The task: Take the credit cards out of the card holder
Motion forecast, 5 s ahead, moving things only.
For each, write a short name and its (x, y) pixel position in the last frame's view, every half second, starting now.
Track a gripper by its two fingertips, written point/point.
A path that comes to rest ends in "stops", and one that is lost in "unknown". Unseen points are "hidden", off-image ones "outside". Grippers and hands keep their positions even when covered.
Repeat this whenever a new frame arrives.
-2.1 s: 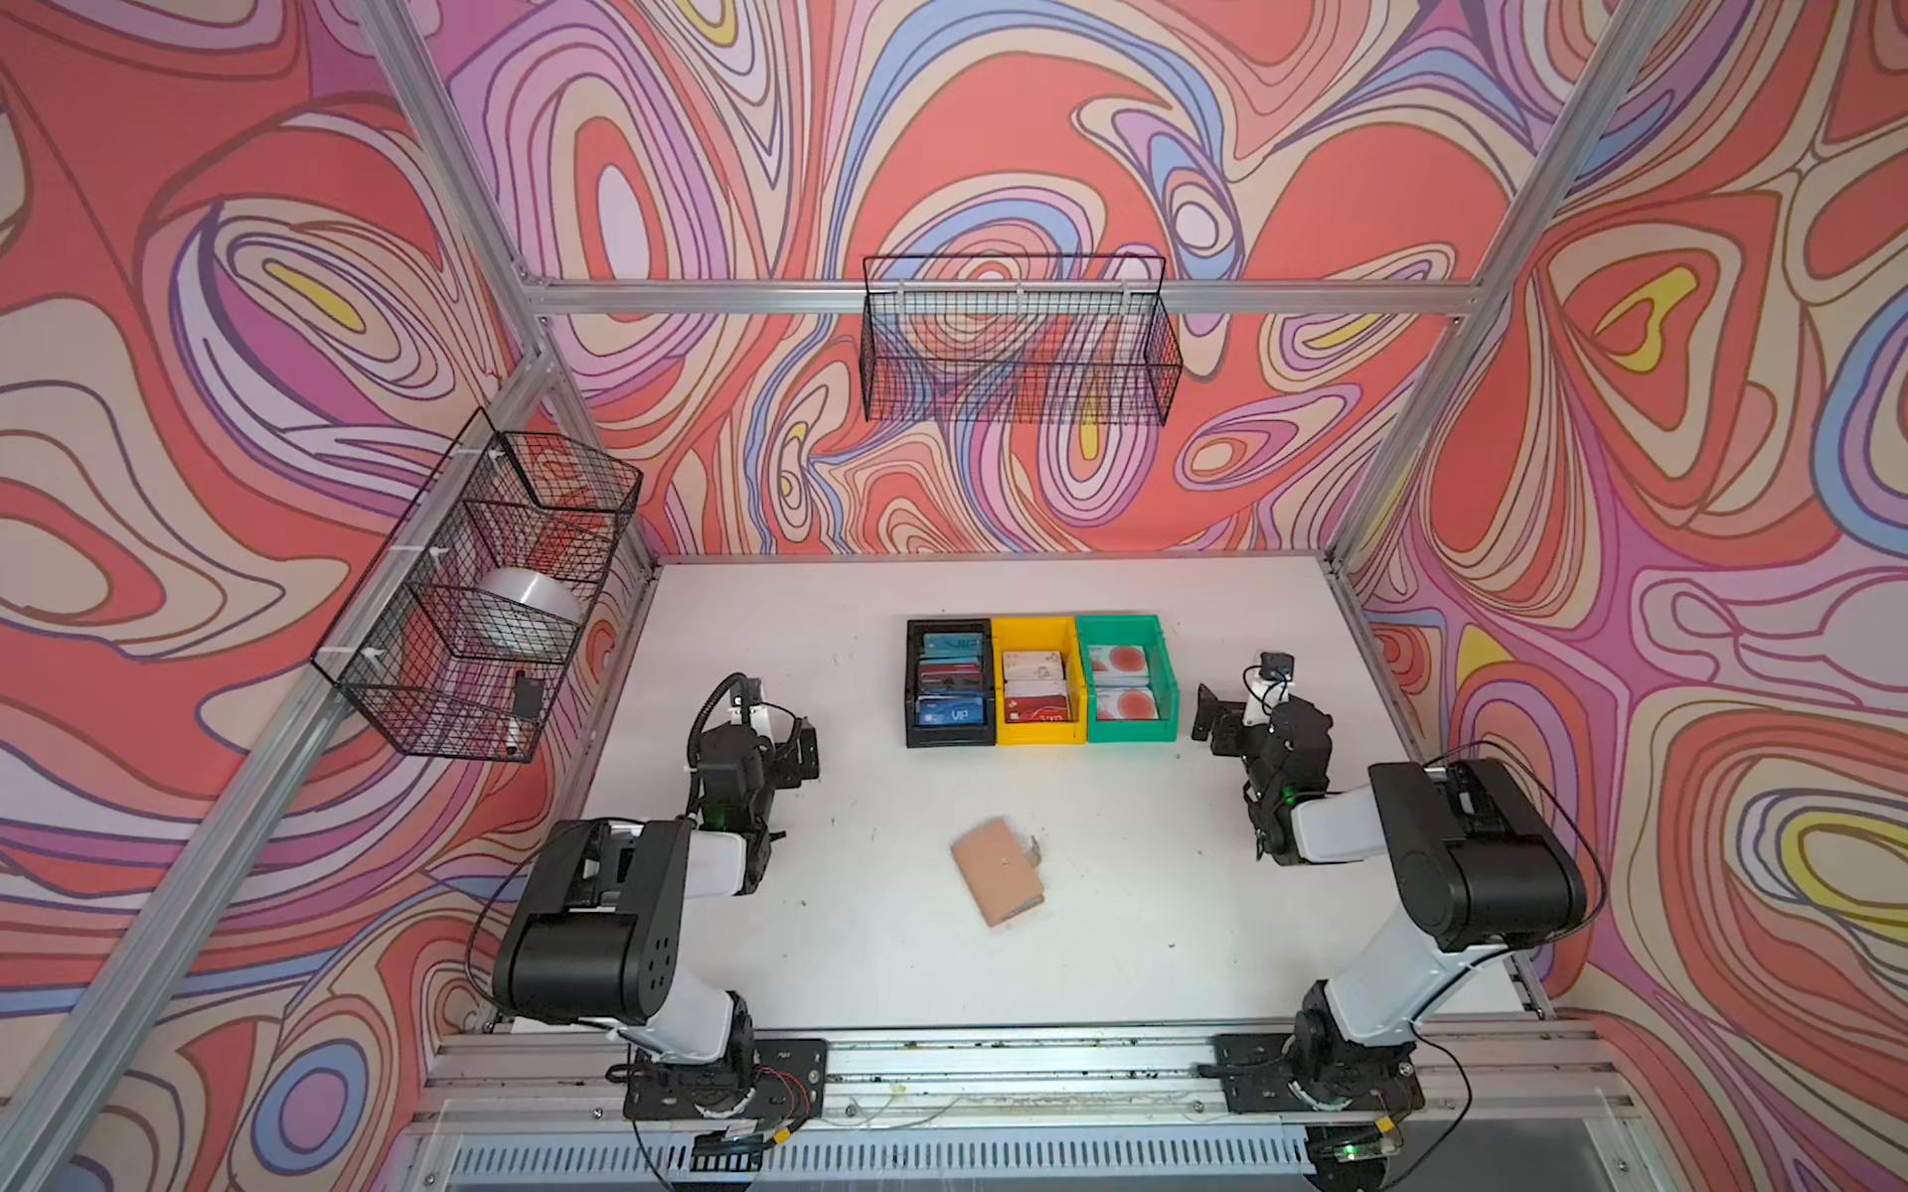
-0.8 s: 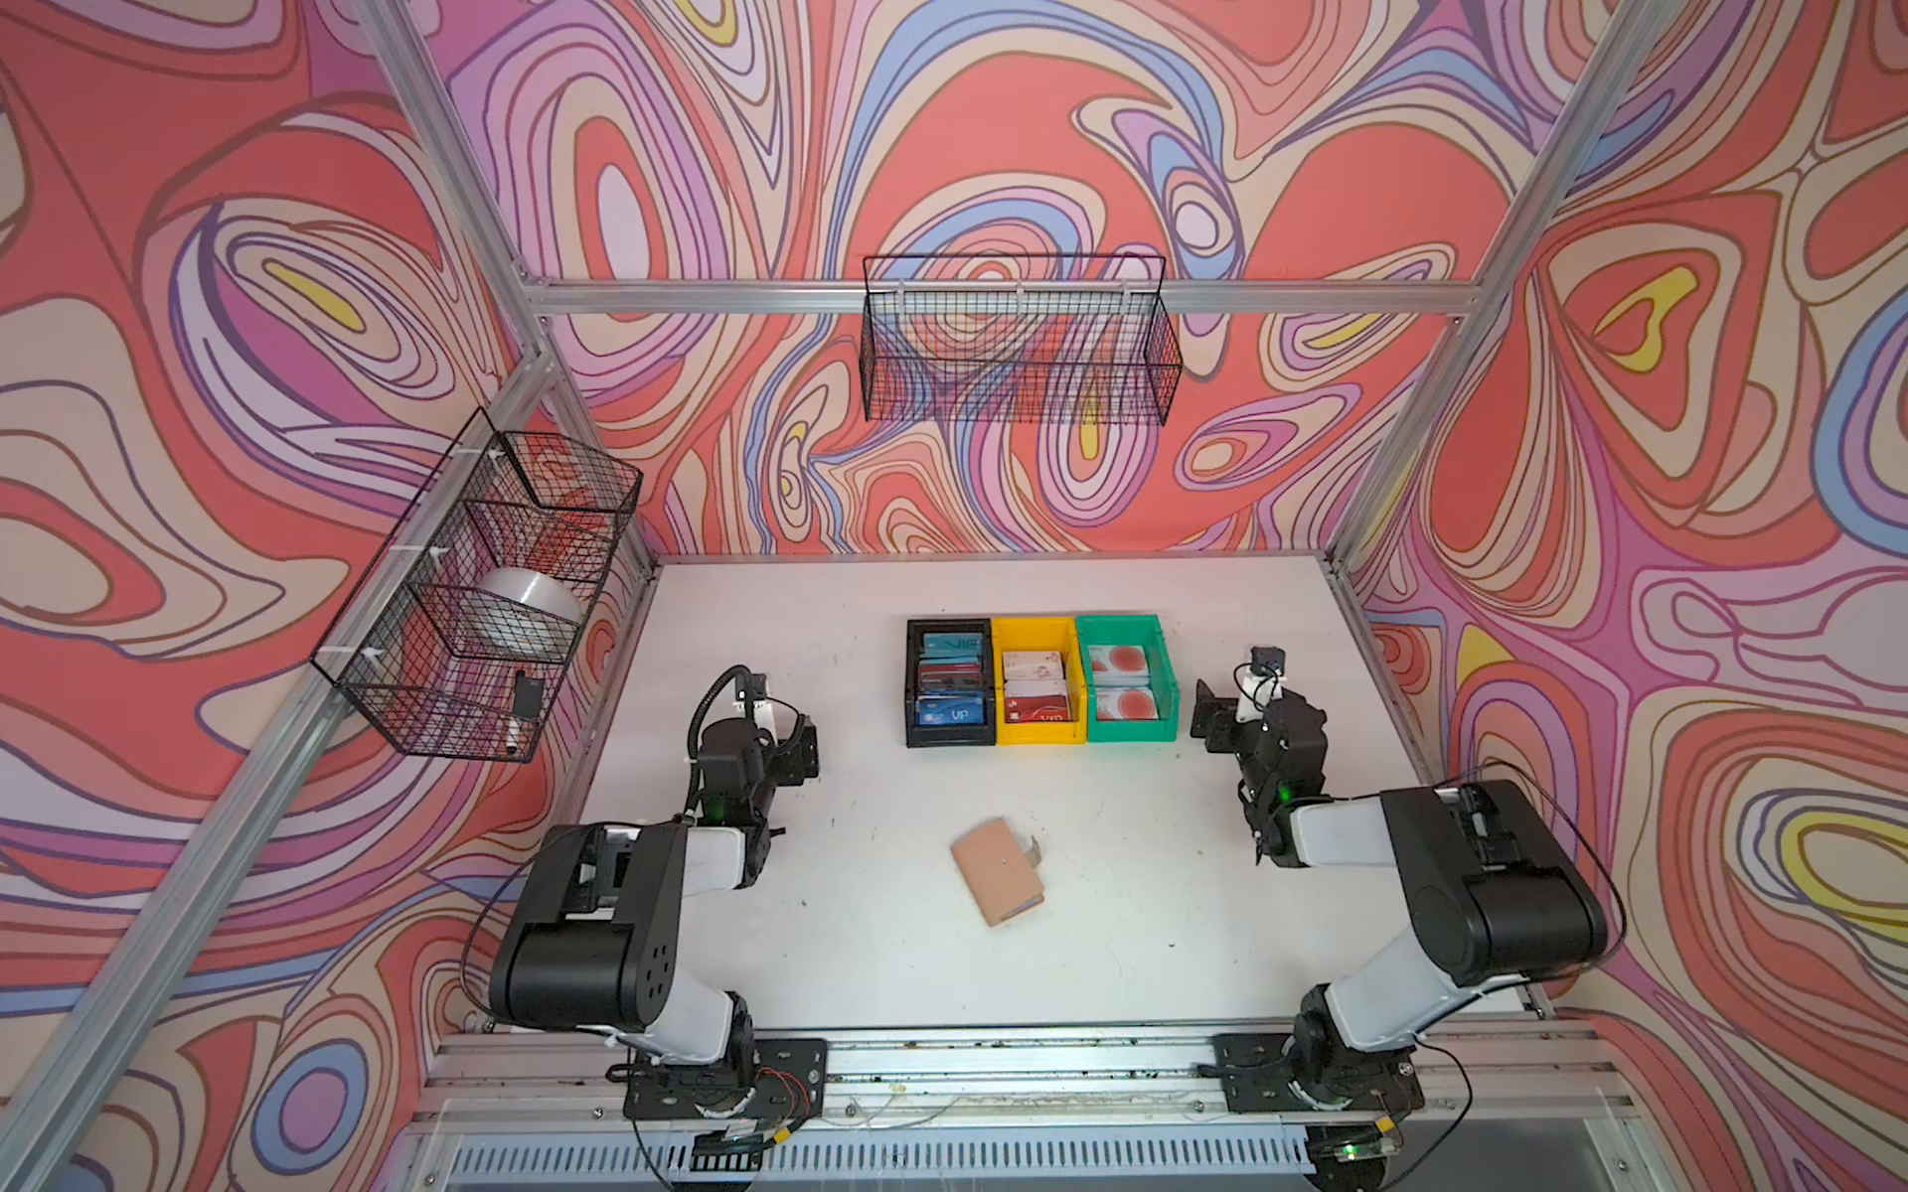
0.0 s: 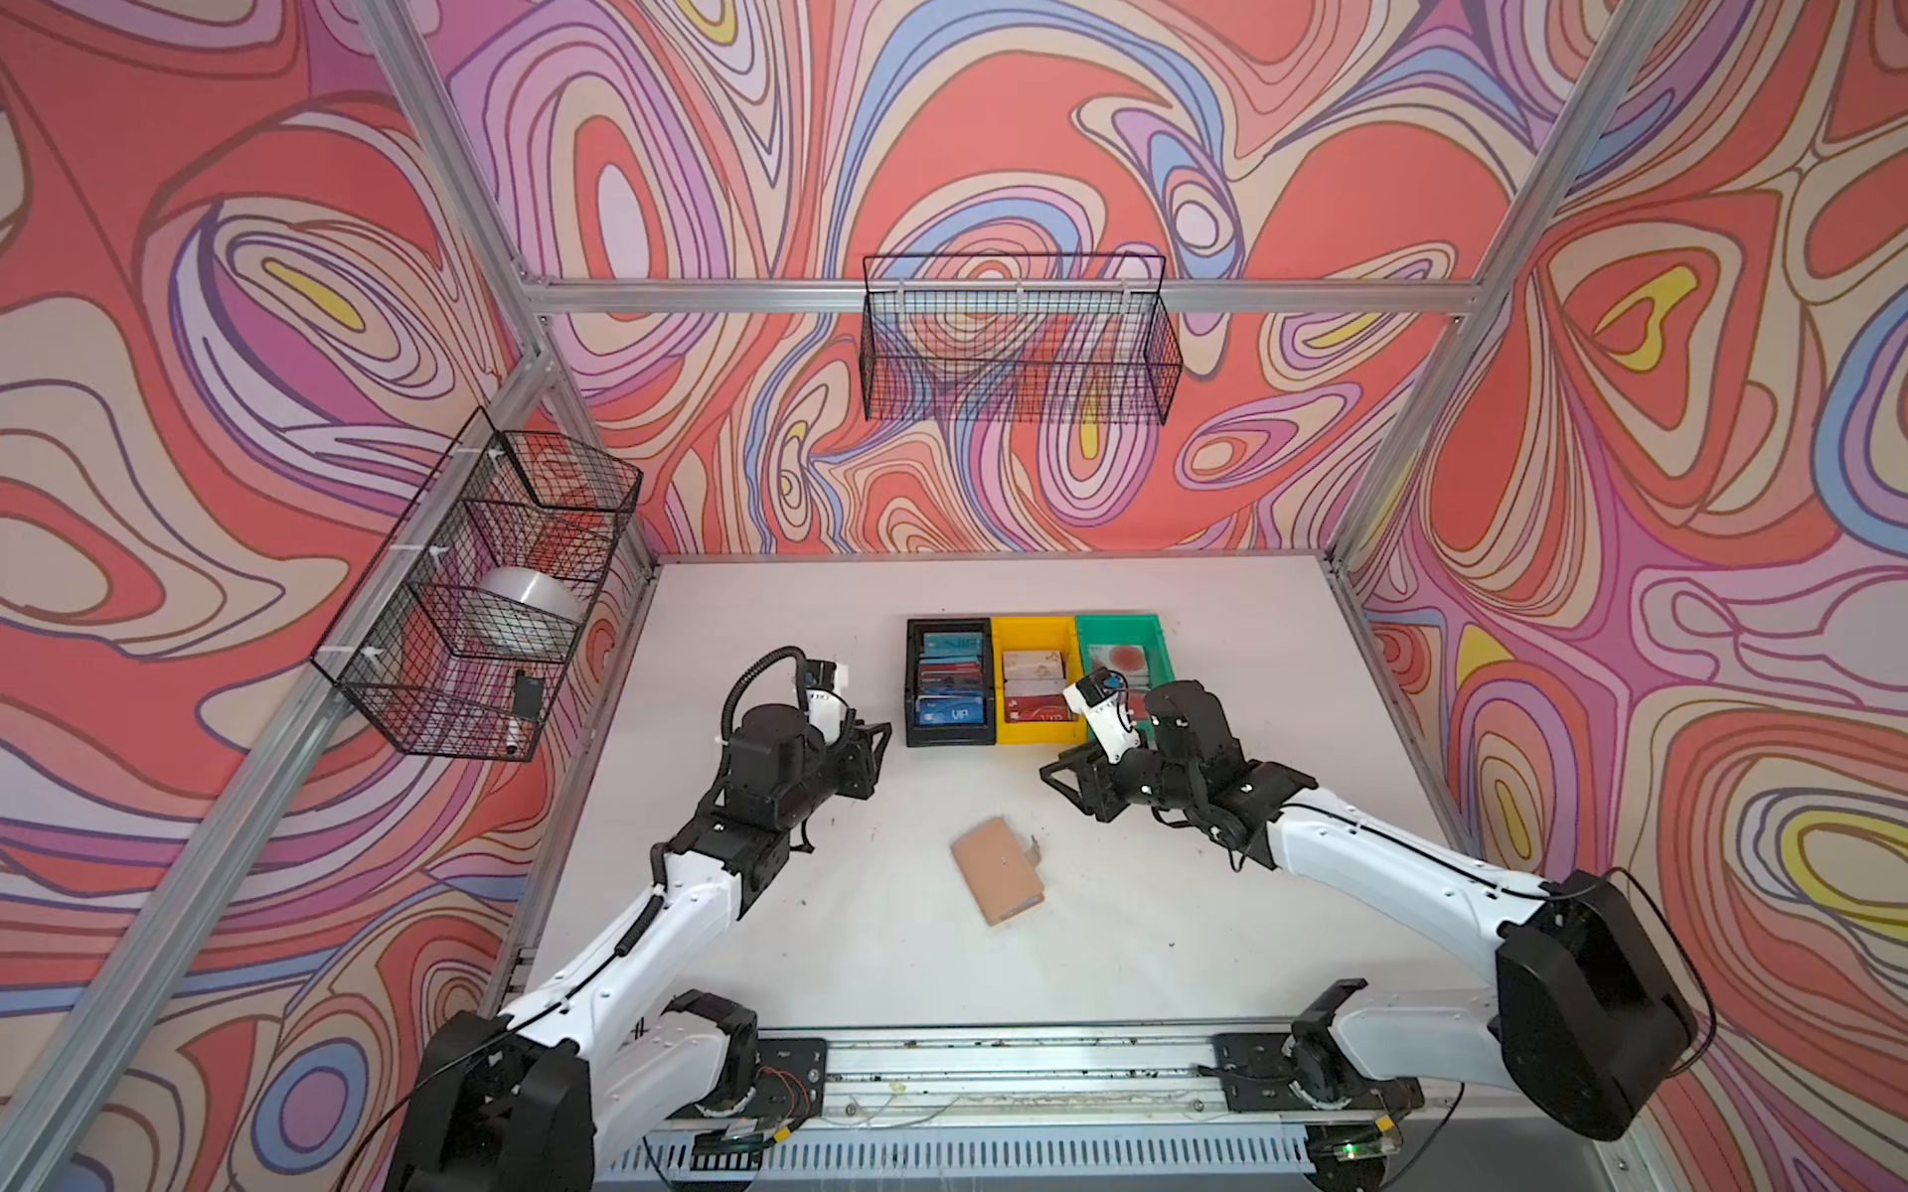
robot's left gripper: (867, 725)/(890, 728) (940, 855)/(950, 857) (962, 864)/(970, 865) (962, 875)/(969, 875) (963, 875)/(970, 876) (977, 869)/(981, 869) (980, 868)/(983, 868) (981, 867)/(985, 868) (987, 866)/(989, 866) (977, 877)/(977, 877) (949, 862)/(949, 862)
robot's right gripper: (1042, 773)/(1061, 760) (1025, 842)/(1037, 831) (1027, 882)/(1040, 877) (1026, 893)/(1039, 889) (1032, 885)/(1047, 879) (1035, 887)/(1051, 881) (1035, 878)/(1052, 872) (1032, 876)/(1048, 871) (1029, 868)/(1034, 866) (1020, 862)/(1024, 861) (1008, 866)/(1016, 863)

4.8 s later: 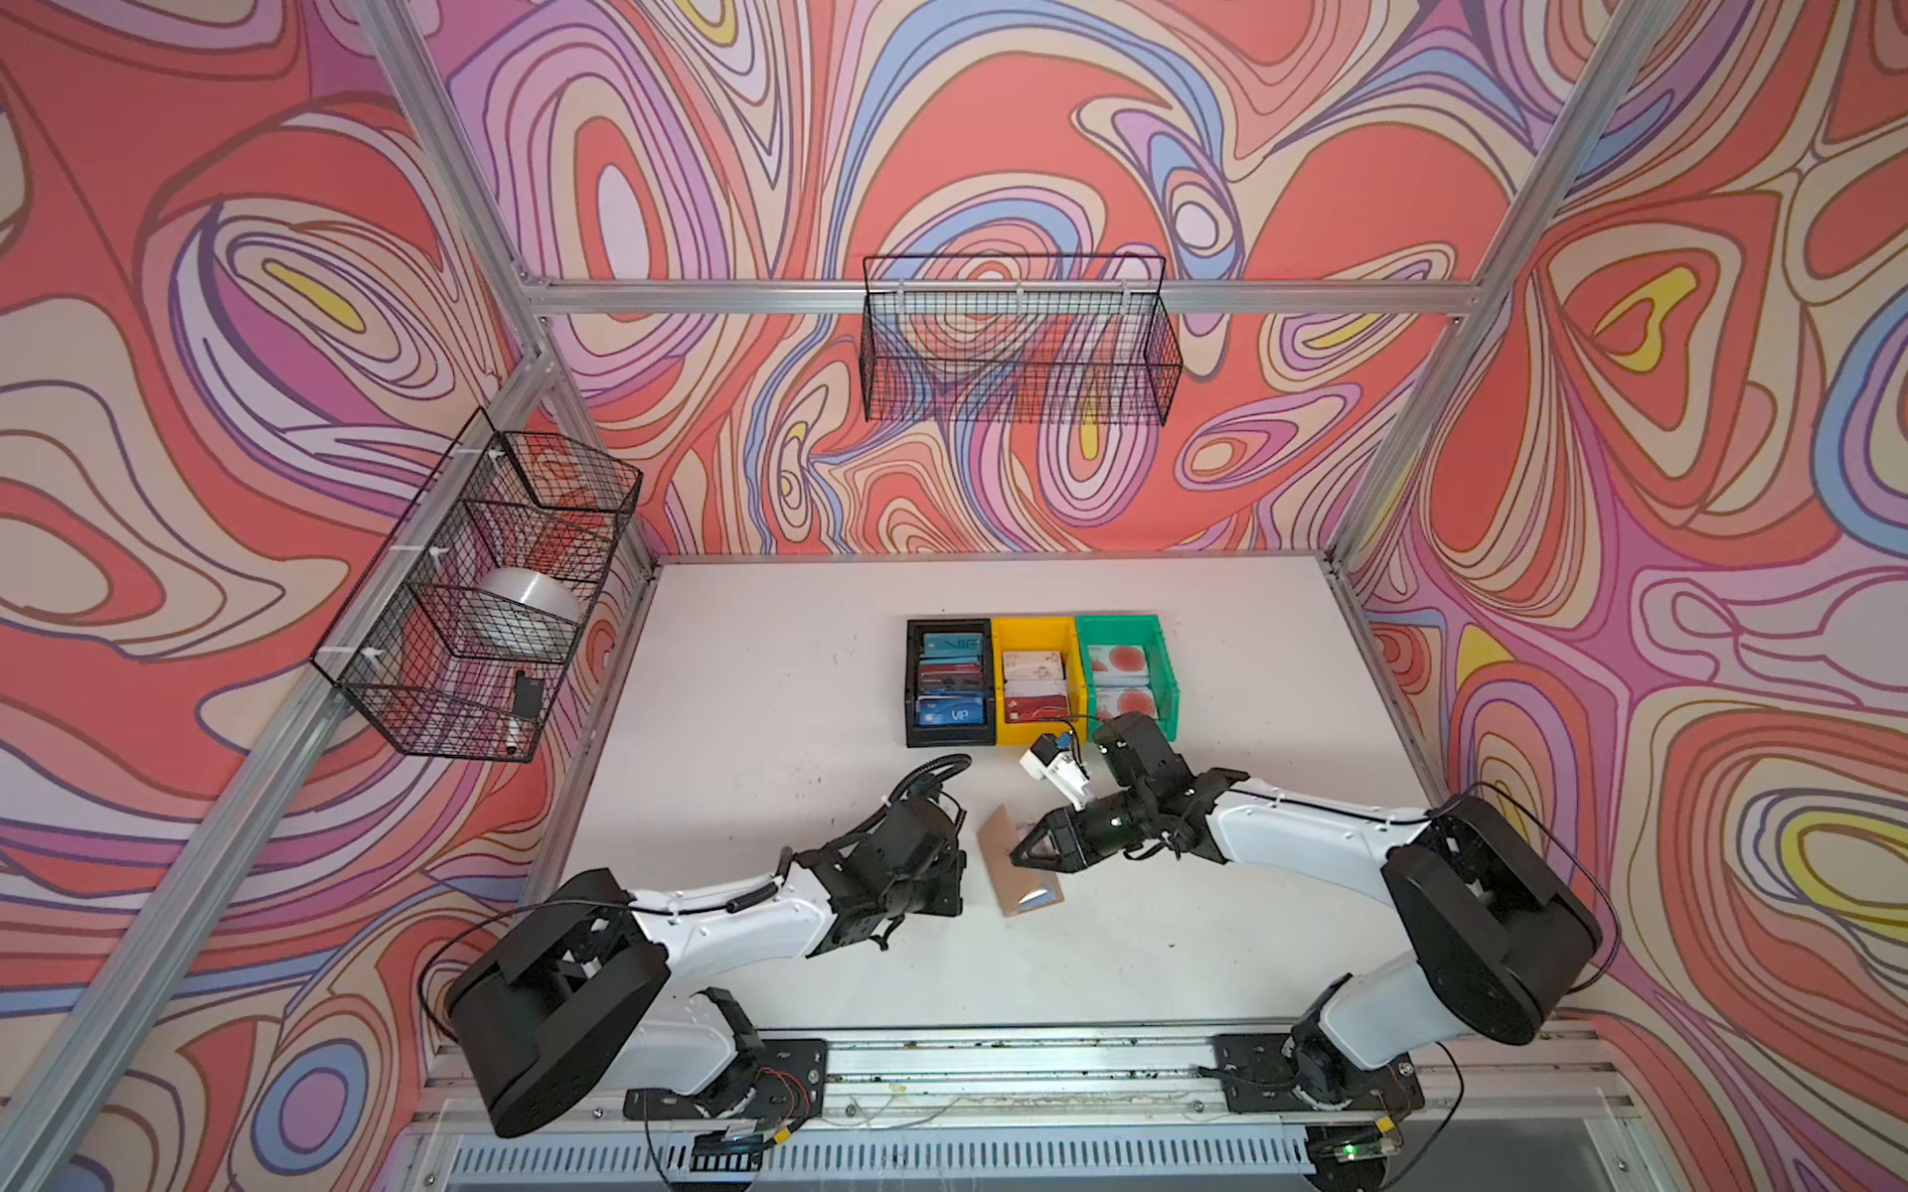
tan card holder: (1017, 861) (1020, 861) (1015, 865) (1008, 867) (995, 863) (986, 861) (981, 858) (978, 855) (973, 851) stops
blue credit card: (1029, 873) (1029, 873) (1022, 876) (1014, 878) (1001, 875) (993, 873) stops
robot's left gripper: (960, 874)/(960, 874) (947, 816)/(947, 816) (969, 804)/(969, 804) (971, 810)/(971, 810) (957, 818)/(957, 818) (947, 819)/(947, 819) (942, 824)/(942, 824) (939, 838)/(939, 838) (956, 811)/(956, 811) (942, 814)/(942, 814) (931, 838)/(931, 838)
robot's right gripper: (1012, 860)/(1020, 857) (996, 879)/(1005, 875) (990, 895)/(996, 894) (987, 890)/(996, 886) (977, 869)/(989, 864) (962, 859)/(973, 855) (949, 826)/(964, 820) (948, 825)/(962, 820) (955, 830)/(968, 827) (970, 842)/(983, 837) (986, 863)/(997, 859)

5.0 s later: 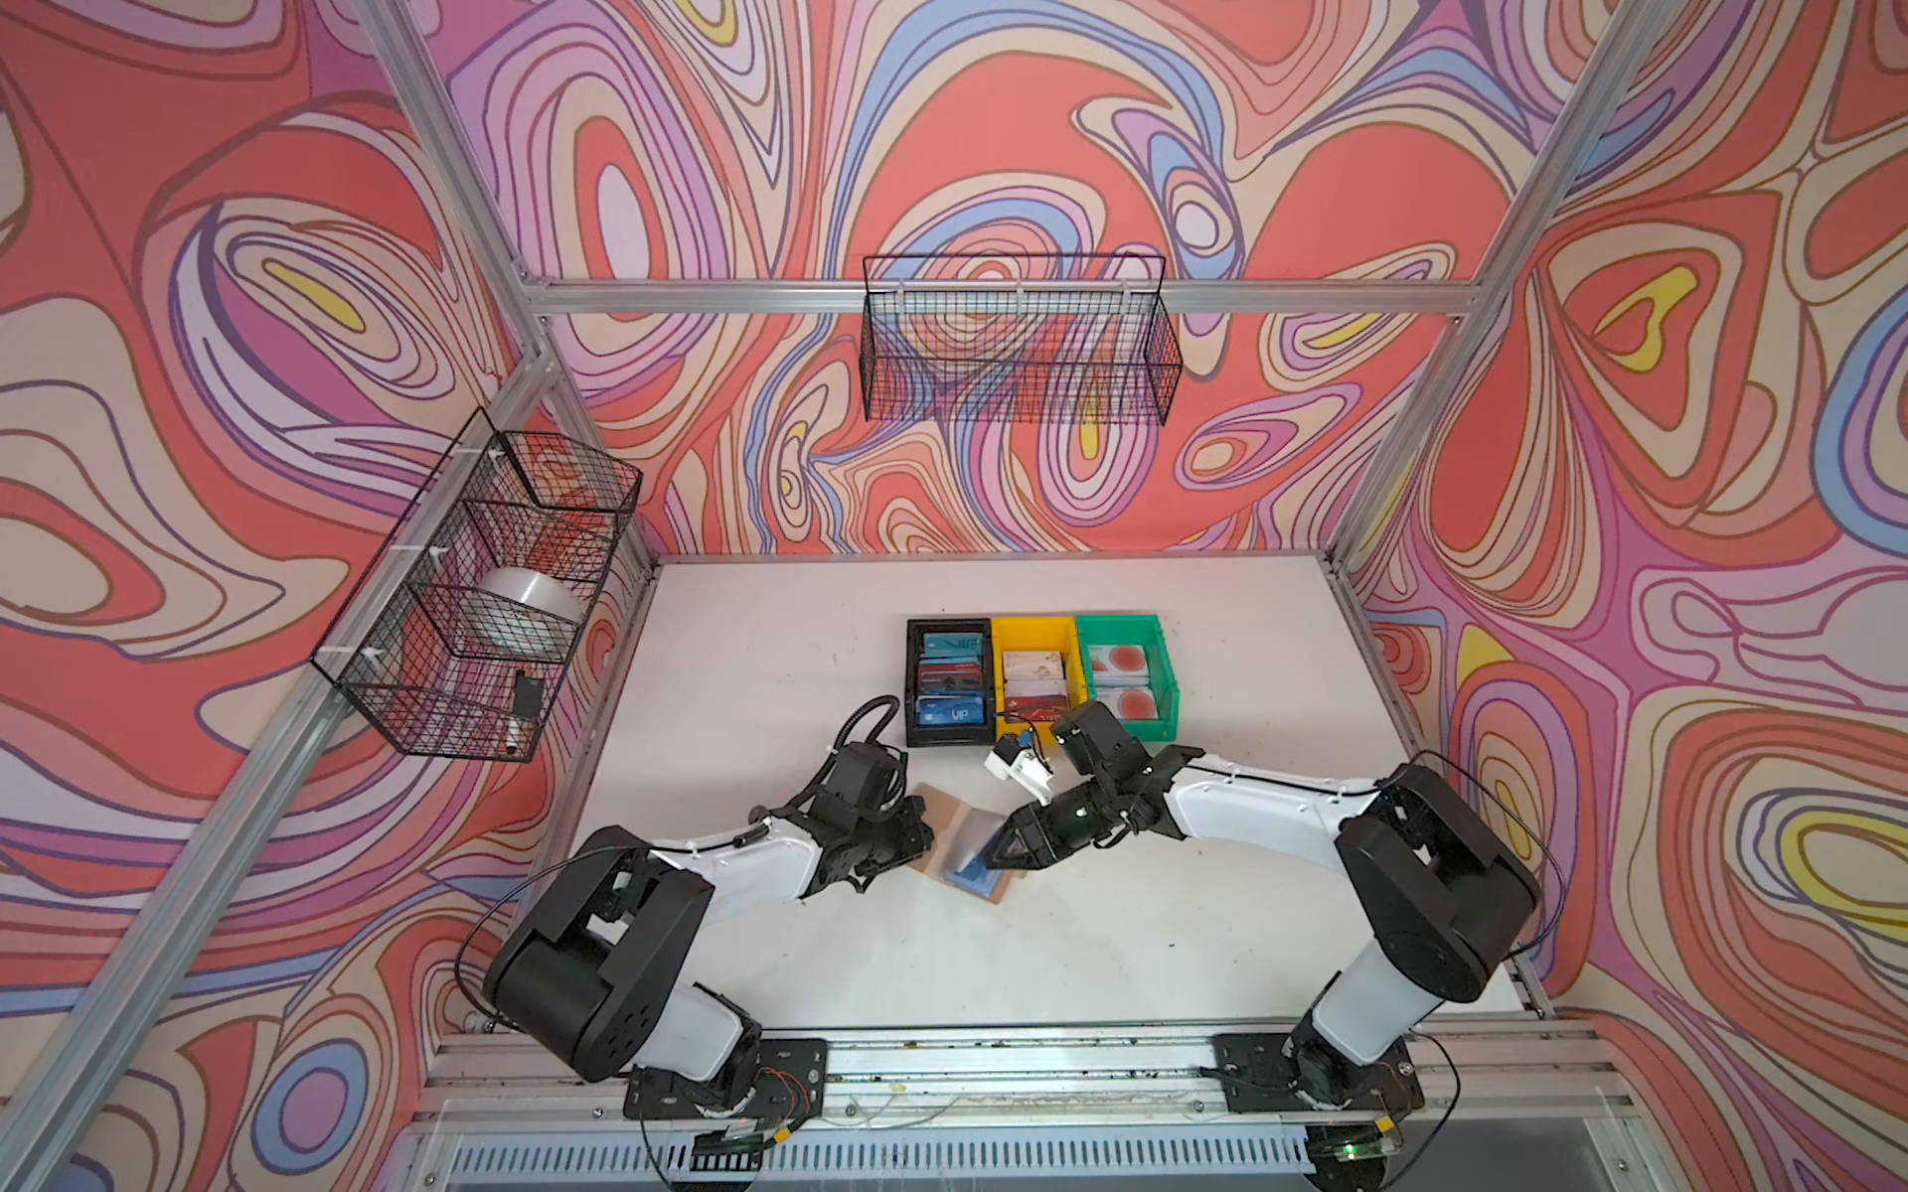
robot's left gripper: (931, 838)/(931, 838) (933, 841)/(933, 841) (934, 863)/(934, 863) (906, 880)/(906, 880) (907, 880)/(907, 880) (895, 880)/(895, 880) (896, 870)/(896, 870) (910, 862)/(910, 862) (905, 859)/(905, 859) (917, 856)/(917, 856) (927, 845)/(928, 845)
robot's right gripper: (986, 863)/(997, 859) (985, 869)/(996, 865) (952, 843)/(963, 840) (947, 842)/(957, 840) (927, 860)/(936, 857) (915, 866)/(923, 865) (911, 867)/(917, 868) (913, 871)/(915, 871) (913, 870)/(916, 870) (932, 858)/(935, 858) (986, 853)/(988, 853)

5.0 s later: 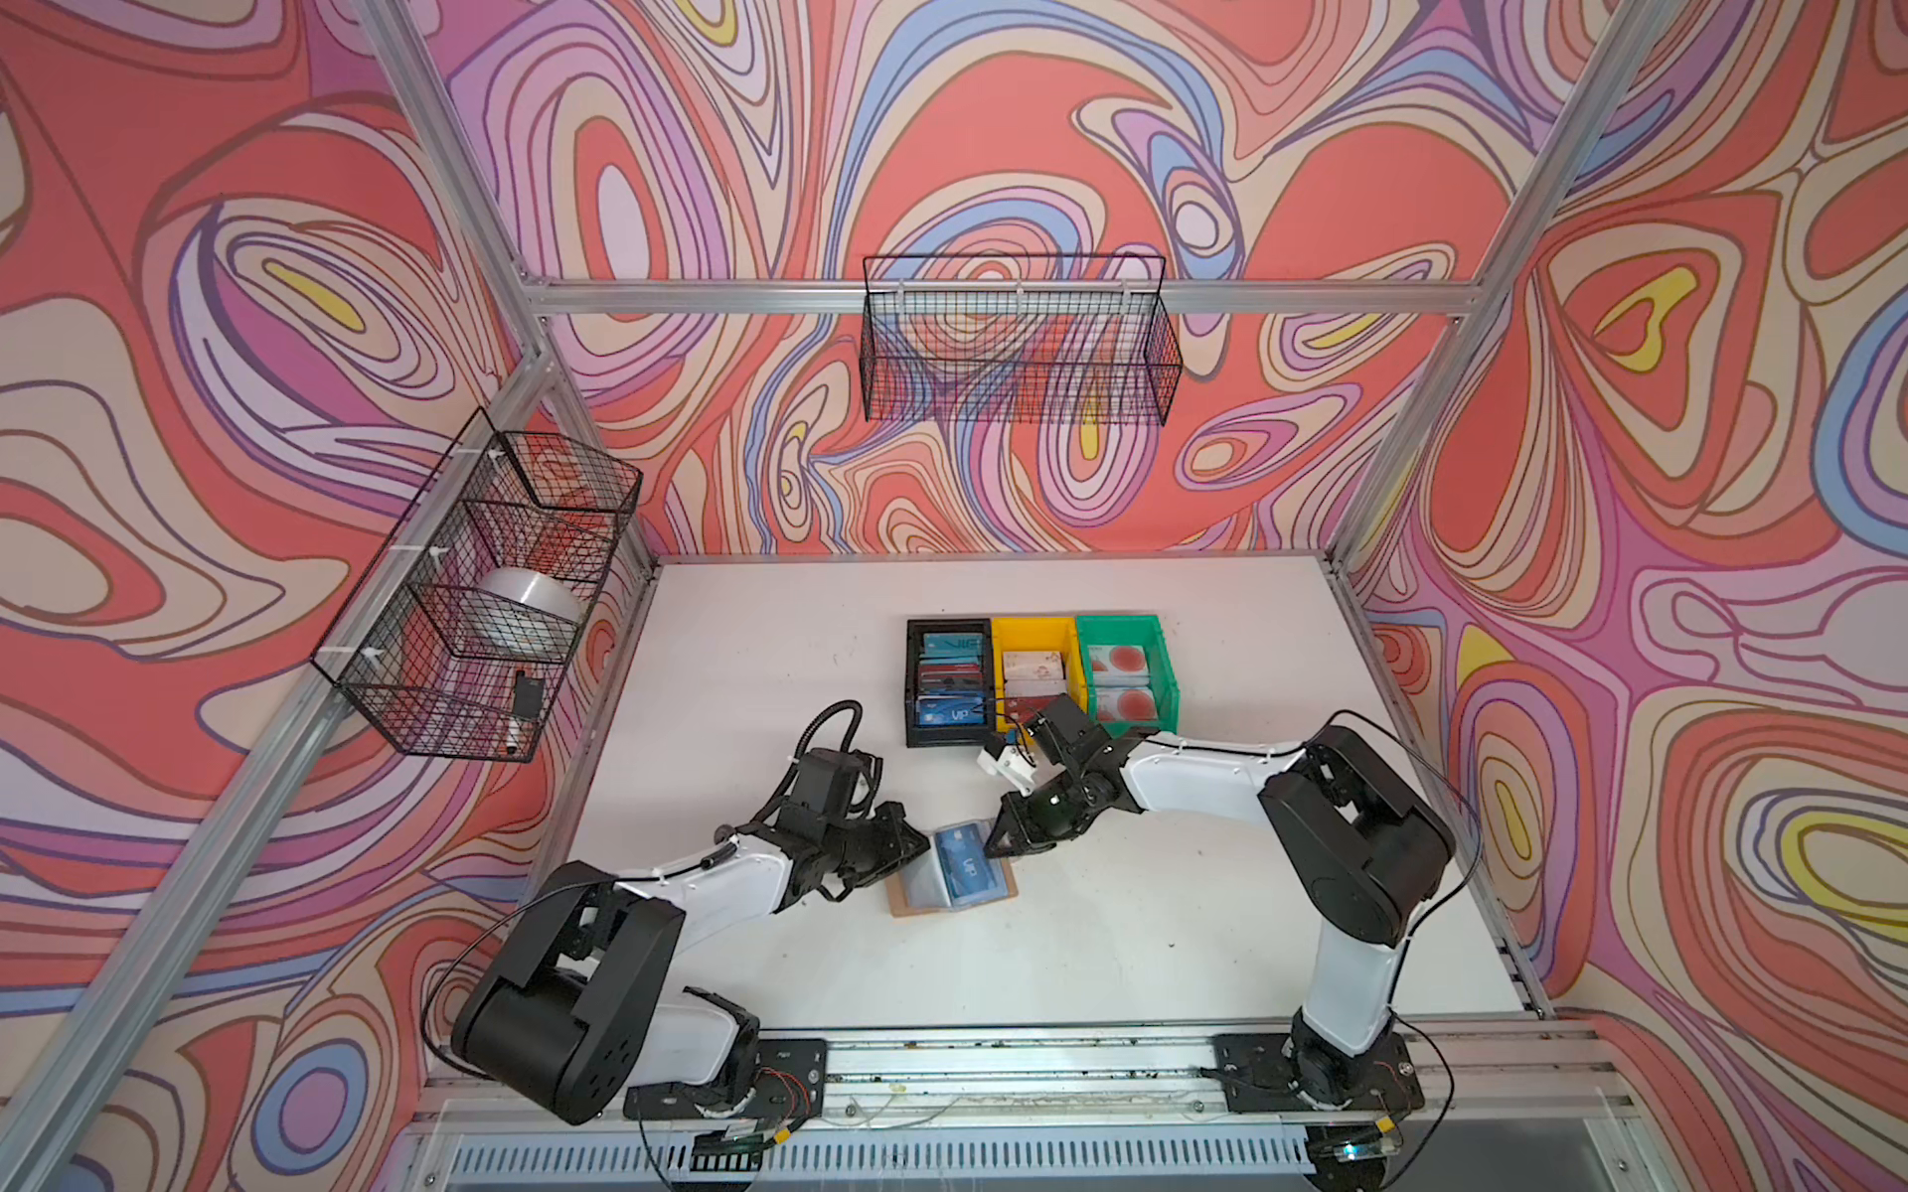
blue credit card: (966, 864) (966, 864) (964, 864) (963, 862) (963, 861) (963, 861) (954, 863) (937, 868) (930, 870) stops

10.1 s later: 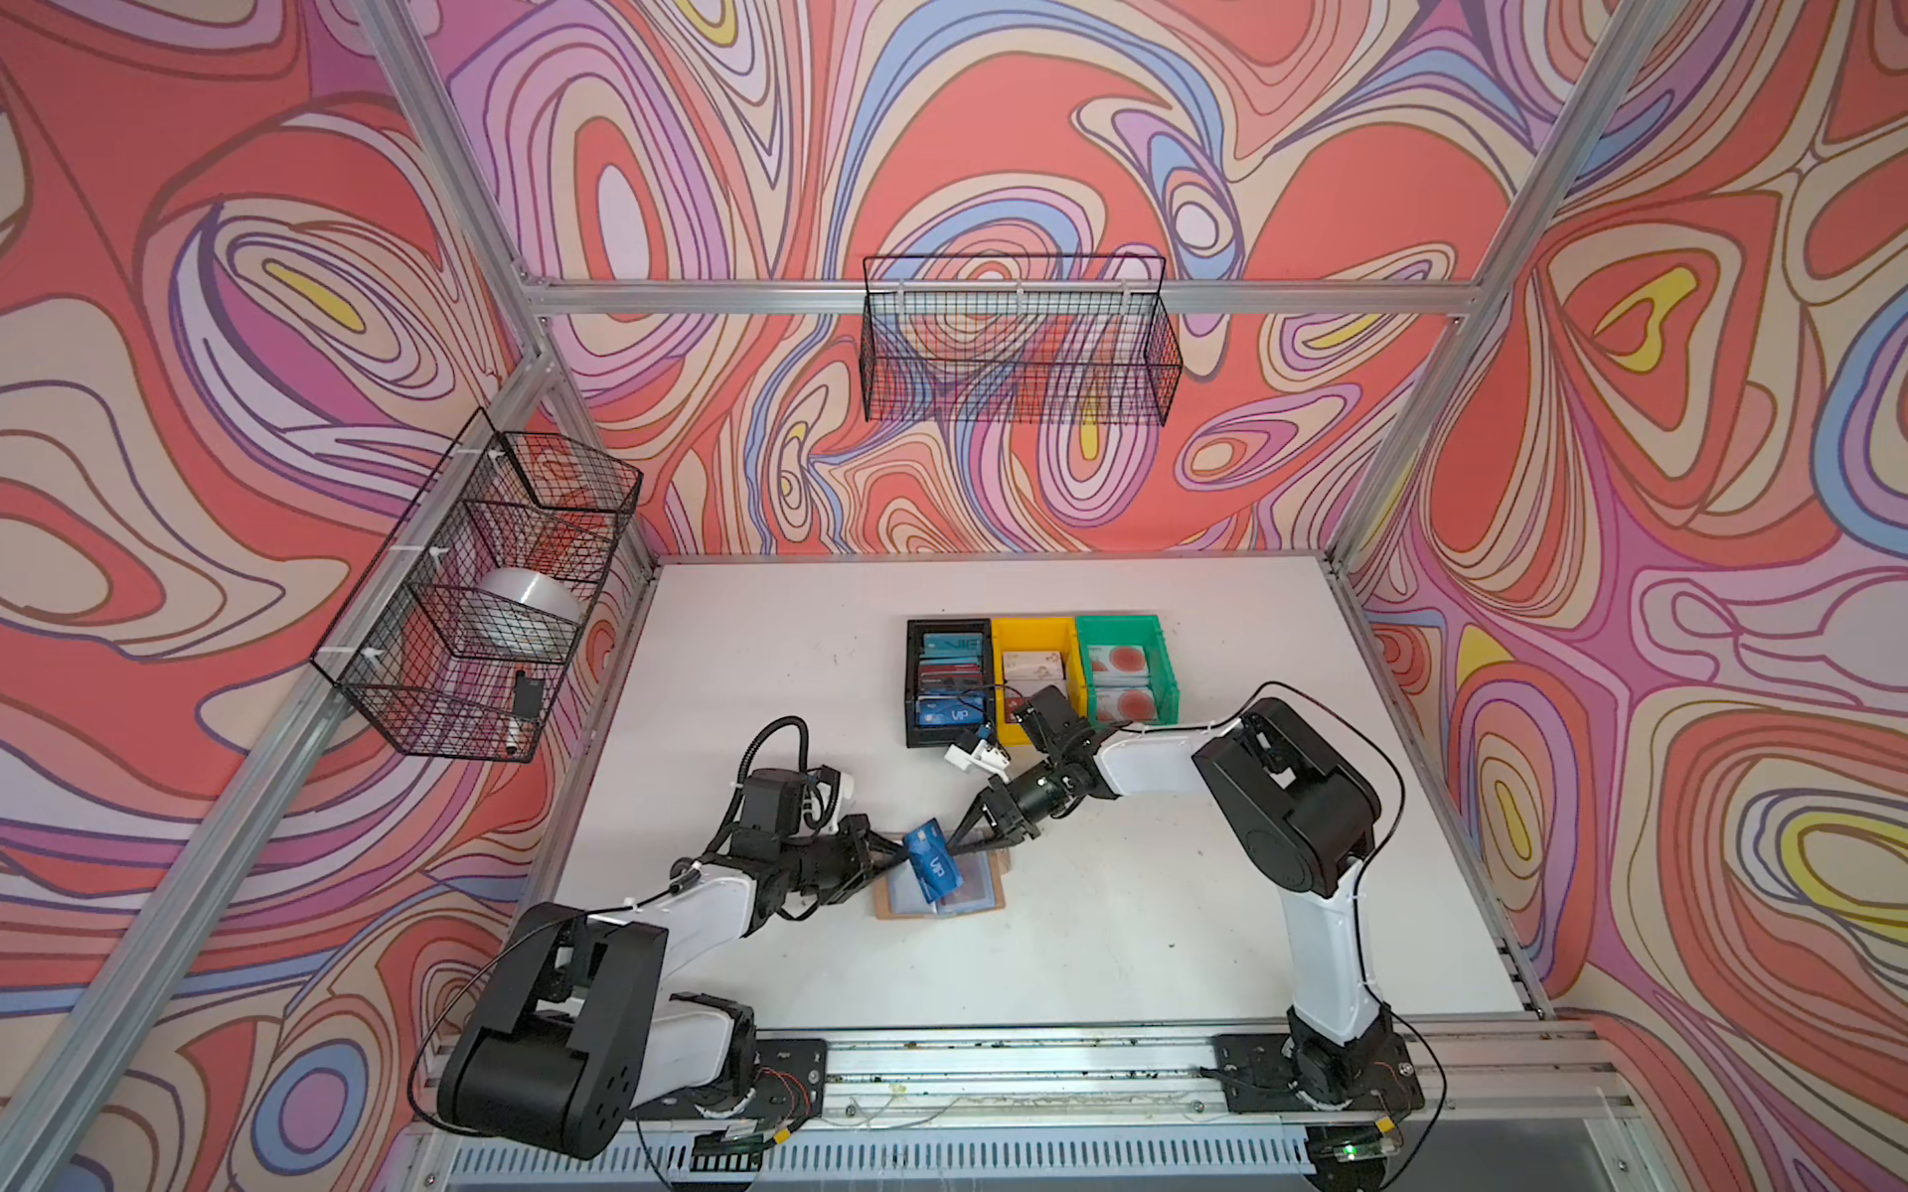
blue credit card: (933, 864) (930, 867) (935, 866) (940, 854) (942, 801) (944, 726) (957, 692) stops
robot's right gripper: (949, 850)/(950, 850) (950, 856)/(951, 856) (955, 862)/(955, 862) (959, 856)/(959, 856) (966, 805)/(966, 805) (963, 715)/(964, 715) (973, 680)/(973, 680) (978, 683)/(979, 682) (959, 681)/(959, 681) (973, 683)/(974, 683) (973, 690)/(973, 689)

